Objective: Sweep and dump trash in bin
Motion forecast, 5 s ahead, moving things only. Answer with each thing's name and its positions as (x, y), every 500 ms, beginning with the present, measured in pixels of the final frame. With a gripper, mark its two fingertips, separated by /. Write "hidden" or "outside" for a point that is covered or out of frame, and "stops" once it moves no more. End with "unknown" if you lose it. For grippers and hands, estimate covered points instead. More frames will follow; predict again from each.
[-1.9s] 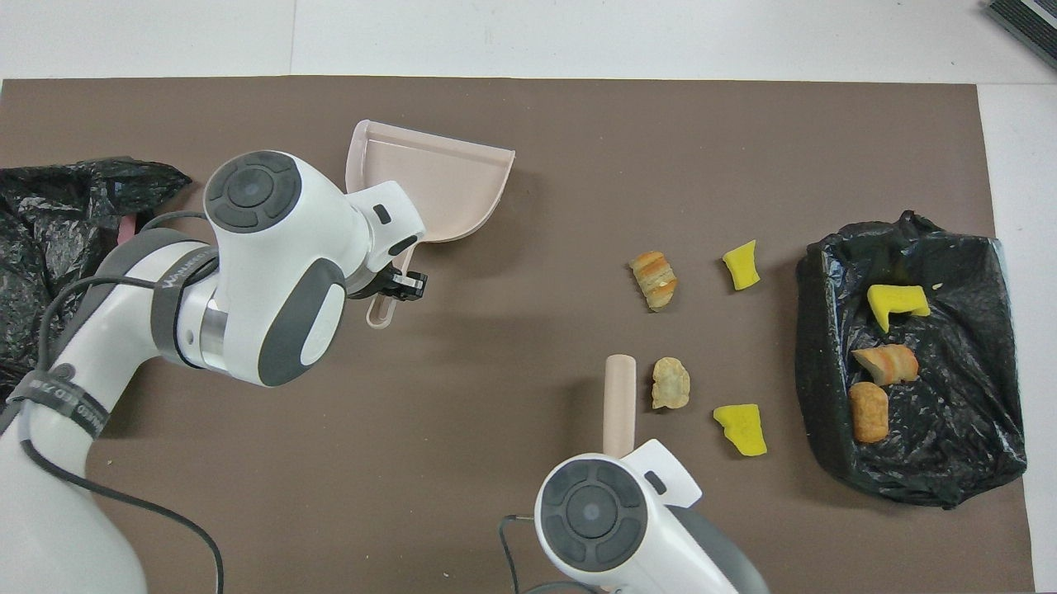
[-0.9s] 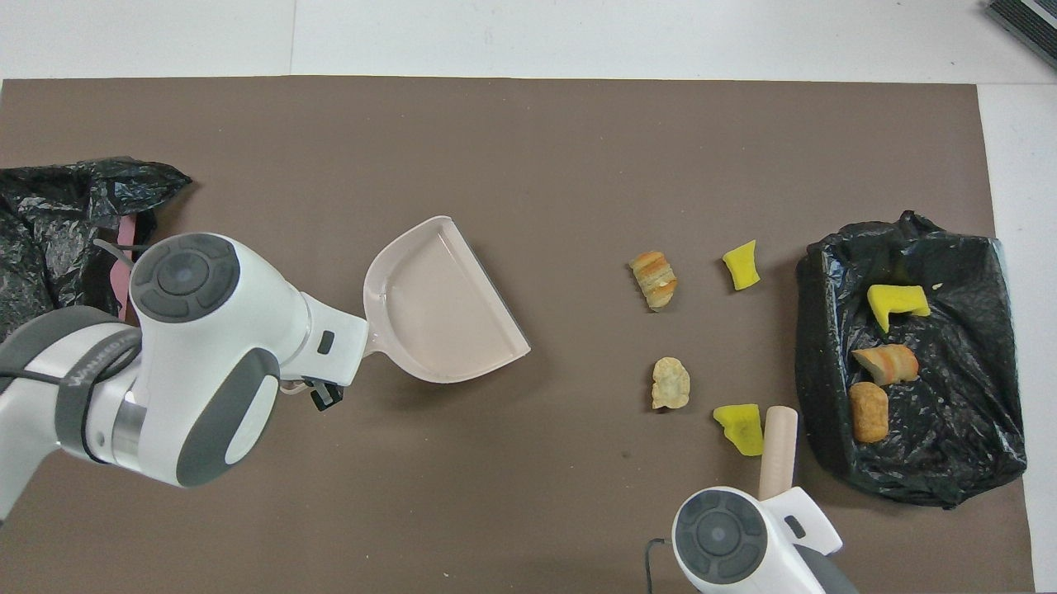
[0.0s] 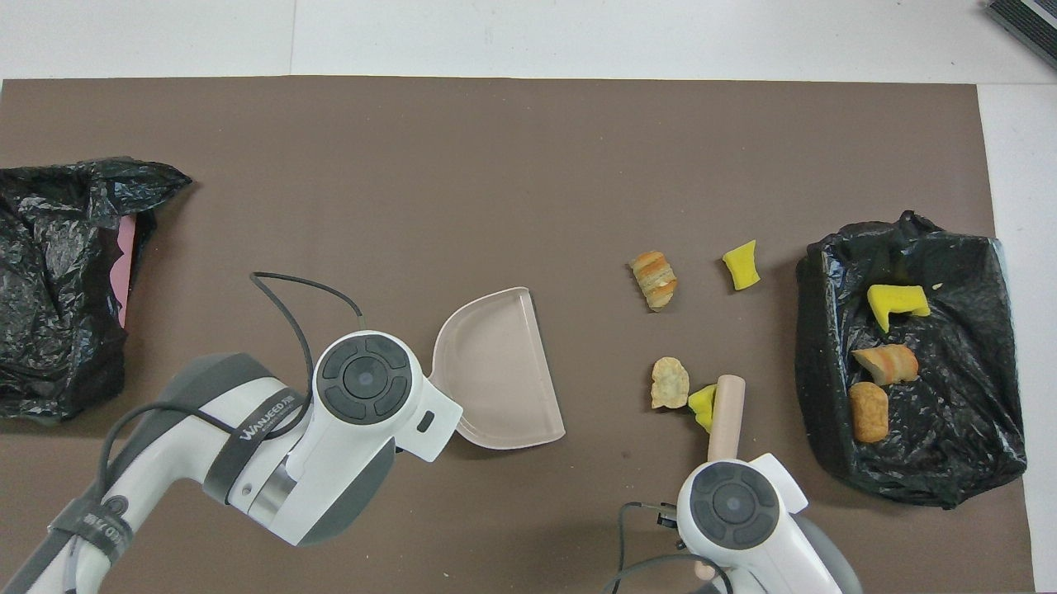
pale pink dustpan: (481, 375) (487, 379) (489, 378) (485, 369) (482, 363) (484, 352) (487, 351) (487, 350) (484, 345) (466, 324) (433, 287)
beige hand brush: (718, 472) (648, 415) (565, 435) (586, 395) (654, 336) hidden hidden hidden hidden (591, 342) (612, 339)
orange striped pastry piece: (654, 279) (654, 279) (654, 279) (654, 279) (654, 279) (654, 279) (654, 279) hidden hidden (486, 304) (457, 271)
pale bread piece: (669, 383) (608, 331) (567, 315) (562, 319) (563, 320) (563, 320) (563, 320) hidden hidden (481, 360) (442, 329)
yellow sponge chunk: (707, 406) (641, 349) (548, 368) (514, 372) (497, 371) (497, 359) (500, 358) (490, 361) (471, 365) (449, 340) (414, 302)
yellow sponge wedge: (742, 266) (742, 266) (742, 266) (742, 266) (742, 266) hidden hidden hidden hidden (517, 350) (481, 324)
robot's left gripper: (385, 409)/(380, 388) (392, 413)/(388, 392) (396, 414)/(391, 393) (397, 414)/(390, 394) (395, 412)/(387, 392) (395, 404)/(386, 384) (400, 405)/(391, 385) (400, 403)/(392, 384) (402, 401)/(394, 382) (378, 376)/(369, 357) (336, 331)/(330, 311)
robot's right gripper: (722, 535)/(704, 530) (649, 470)/(633, 466) (572, 495)/(555, 493) (564, 491)/(545, 491) (667, 393)/(648, 394) (790, 323)/(771, 326) (787, 329)/(769, 332) (679, 377)/(663, 381) (592, 441)/(576, 447) (620, 405)/(601, 409) (643, 395)/(623, 399)

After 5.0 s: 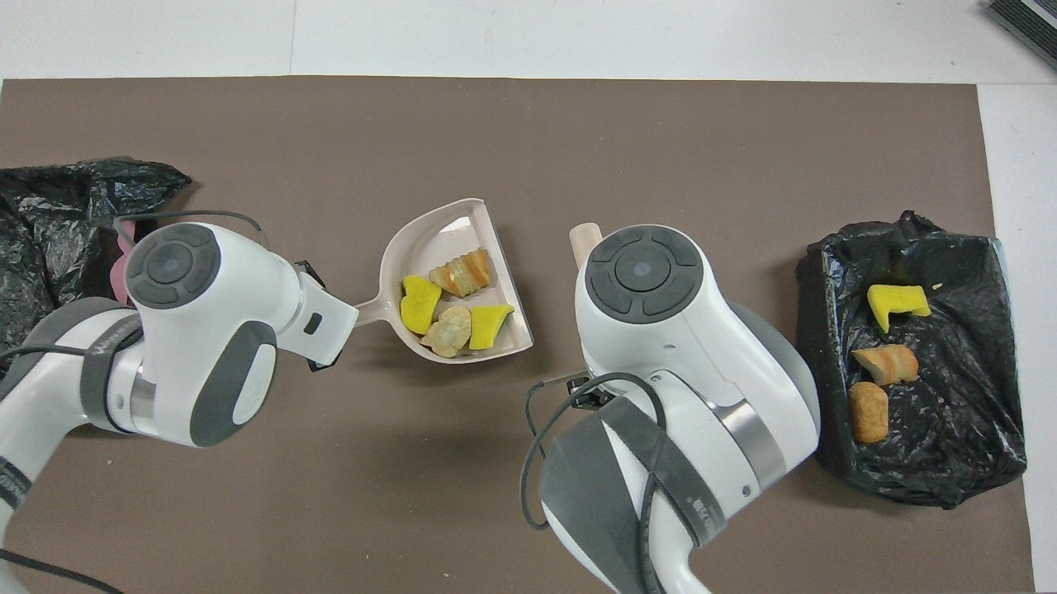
pale pink dustpan: (439, 289) (332, 262) (198, 268) (60, 293) (5, 307) hidden hidden hidden hidden (5, 272) (94, 268)
beige hand brush: (614, 335) (577, 411) (517, 481) (485, 504) (477, 508) stops
orange striped pastry piece: (462, 272) (364, 249) (239, 260) (103, 284) (20, 303) (7, 296) (12, 297) (12, 297) (12, 297) hidden (12, 297)
pale bread piece: (448, 330) (336, 309) (200, 318) (60, 345) (0, 353) hidden hidden hidden hidden hidden hidden
yellow sponge chunk: (420, 304) (312, 272) (182, 276) (41, 302) hidden hidden hidden hidden (3, 351) hidden (3, 351)
yellow sponge wedge: (487, 325) (381, 308) (246, 322) (111, 347) (29, 362) (27, 353) stops
robot's left gripper: (341, 335)/(335, 315) (218, 288)/(216, 265) (70, 279)/(71, 255) outside outside outside outside outside outside outside outside
robot's right gripper: (643, 394)/(623, 399) (606, 461)/(586, 464) (525, 549)/(505, 549) (487, 571)/(469, 570) (490, 573)/(472, 574) (490, 575)/(472, 576) (500, 575)/(457, 576) (517, 516)/(450, 509) (657, 434)/(579, 419) (819, 342)/(727, 328) (857, 311)/(764, 297)

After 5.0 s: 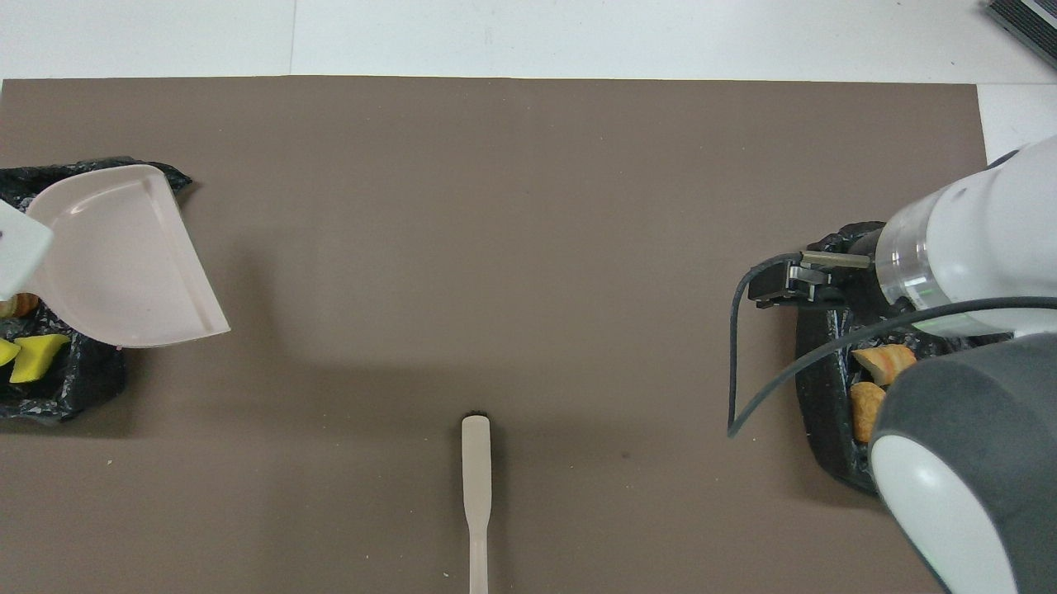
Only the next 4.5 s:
pale pink dustpan: (102, 267) (268, 264) (394, 256) (466, 256) (487, 264) stops
robot's left gripper: outside (157, 334)/(140, 312) (355, 352)/(332, 342) (474, 340)/(453, 337) (488, 332)/(440, 328) (396, 258)/(330, 269) (296, 217)/(228, 222) (188, 215)/(110, 210) (111, 267)/(23, 263) (53, 305)/outside
robot's right gripper: (858, 311)/(765, 296) (899, 308)/(802, 295) (939, 304)/(842, 290) (932, 302)/(836, 294) (947, 301)/(851, 290) stops

